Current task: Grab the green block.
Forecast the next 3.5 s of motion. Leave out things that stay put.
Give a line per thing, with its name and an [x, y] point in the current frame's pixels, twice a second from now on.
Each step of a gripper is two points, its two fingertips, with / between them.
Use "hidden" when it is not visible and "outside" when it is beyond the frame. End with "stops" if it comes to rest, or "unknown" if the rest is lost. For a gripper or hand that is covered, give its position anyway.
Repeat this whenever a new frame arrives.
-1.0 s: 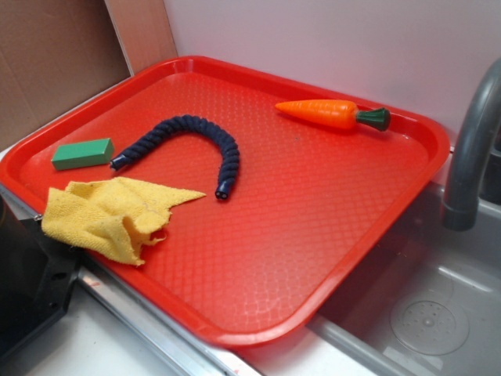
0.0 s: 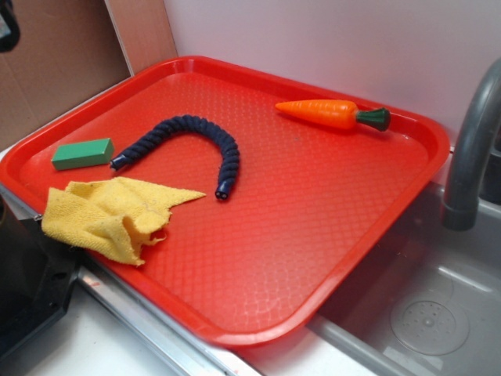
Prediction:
green block: [83, 154] [83, 154] [83, 154] [83, 154] [84, 154] [85, 152] [78, 110] [68, 54]
robot gripper: [5, 49]/[8, 12] [26, 94]/[32, 55] [49, 137]/[56, 93] [74, 170]/[86, 128] [86, 178]/[98, 143] [90, 173]/[100, 142] [104, 125]/[90, 101] [113, 58]/[77, 43]

